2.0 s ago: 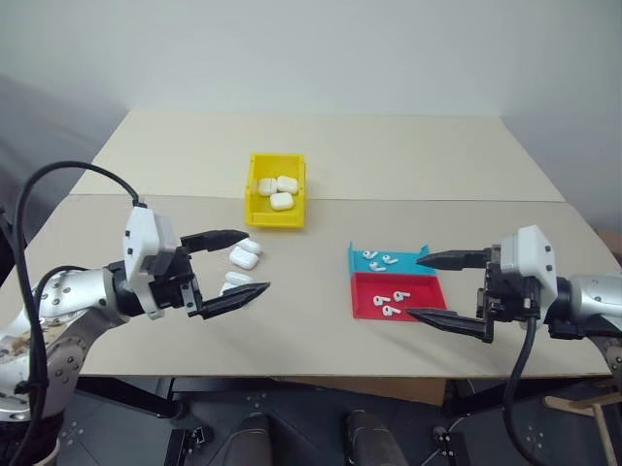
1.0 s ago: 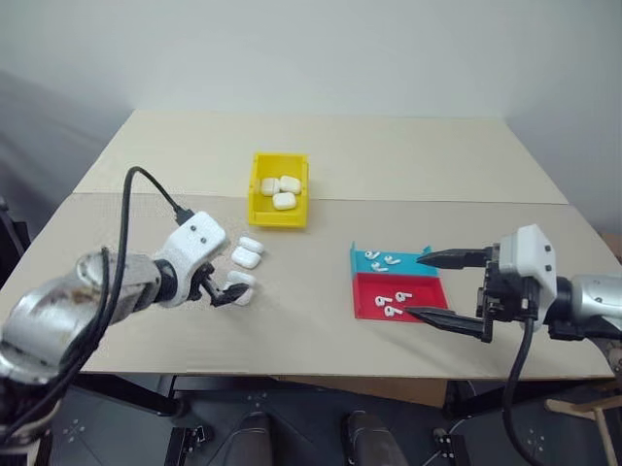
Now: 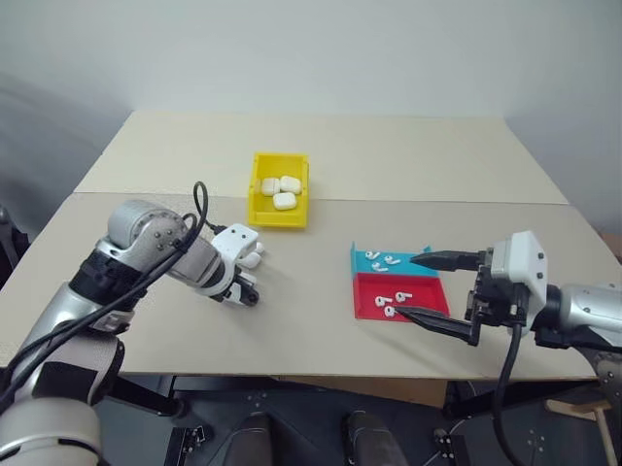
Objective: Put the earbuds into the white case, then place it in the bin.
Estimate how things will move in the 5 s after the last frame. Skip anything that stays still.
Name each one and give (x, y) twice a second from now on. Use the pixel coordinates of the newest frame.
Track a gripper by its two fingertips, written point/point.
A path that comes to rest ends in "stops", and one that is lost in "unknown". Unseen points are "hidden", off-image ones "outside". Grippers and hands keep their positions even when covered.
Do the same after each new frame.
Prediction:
white earbud case: (238, 288) (240, 288) (260, 260) (311, 227) (314, 278) (314, 280) (313, 279) (313, 278) (314, 276) (320, 268) (334, 249)
white earbud: (391, 311) (391, 311) (391, 311) (391, 311) (391, 311) (391, 311) (391, 311) (389, 304) (386, 292) (372, 253) (345, 225)
left gripper: (236, 276)/(255, 301) (236, 277)/(250, 302) (256, 252)/(277, 276) (307, 219)/(331, 248) (317, 257)/(327, 311) (318, 259)/(328, 314) (318, 258)/(328, 312) (318, 257)/(328, 311) (319, 255)/(329, 309) (323, 249)/(335, 301) (337, 233)/(351, 283)
right gripper: (409, 260)/(394, 309) (408, 261)/(393, 310) (411, 253)/(397, 301) (401, 251)/(392, 288) (397, 283)/(389, 311) (394, 300)/(387, 321) (392, 304)/(385, 321) (389, 298)/(384, 311) (385, 286)/(381, 298) (370, 248)/(366, 260) (344, 218)/(336, 232)

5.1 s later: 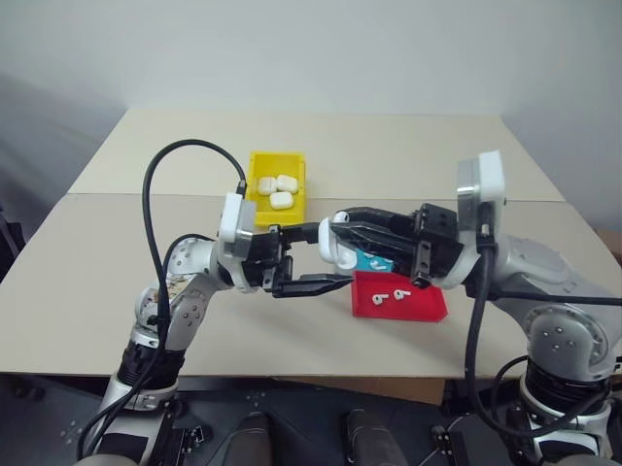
white earbud case: (337, 245) (337, 247) (333, 243) (321, 241) (316, 241) (312, 241) (312, 242) (324, 239) (335, 235) (338, 236) (345, 238)
white earbud: (340, 219) (341, 233) (337, 231) (326, 230) (320, 230) (315, 229) (316, 230) (329, 228) (341, 224) (343, 225) (350, 229)
white earbud: hidden hidden (389, 259) (386, 257) (385, 256) (384, 256) (385, 247) (387, 212) (356, 229) (345, 242) (353, 246)
left gripper: (339, 230)/(354, 280) (339, 231)/(354, 280) (334, 227)/(350, 275) (322, 225)/(340, 272) (316, 226)/(335, 272) (311, 225)/(331, 272) (312, 225)/(331, 272) (325, 223)/(342, 271) (337, 220)/(354, 267) (340, 221)/(355, 269) (347, 225)/(361, 270)
right gripper: (339, 213)/(330, 226) (338, 215)/(329, 235) (365, 197)/(351, 231) (392, 224)/(385, 245) (391, 245)/(385, 257) (386, 251)/(381, 259) (386, 243)/(383, 251) (387, 206)/(383, 219) (358, 219)/(352, 231) (348, 230)/(340, 253) (355, 211)/(350, 232)

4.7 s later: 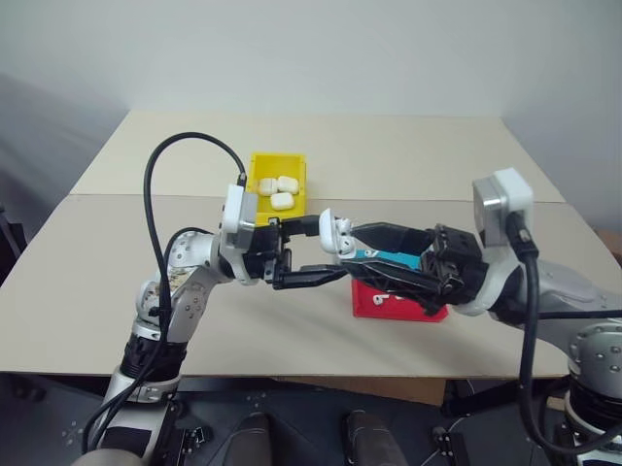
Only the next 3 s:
white earbud case: (337, 236) (351, 240) (368, 249) (331, 192) (282, 147) (279, 175) (276, 203)
white earbud: (343, 225) (355, 231) (370, 242) hidden hidden hidden hidden
white earbud: (345, 245) (359, 248) (375, 255) hidden hidden hidden hidden
left gripper: (339, 221)/(354, 269) (352, 227)/(365, 270) (367, 230)/(381, 271) (321, 181)/(346, 210) (266, 139)/(301, 155) (255, 155)/(289, 179) (243, 172)/(276, 203)
right gripper: (349, 231)/(339, 262) (360, 198)/(357, 212) (332, 223)/(326, 233) (366, 216)/(362, 222) (381, 220)/(379, 224) (381, 235)/(380, 238) (382, 250)/(380, 252)

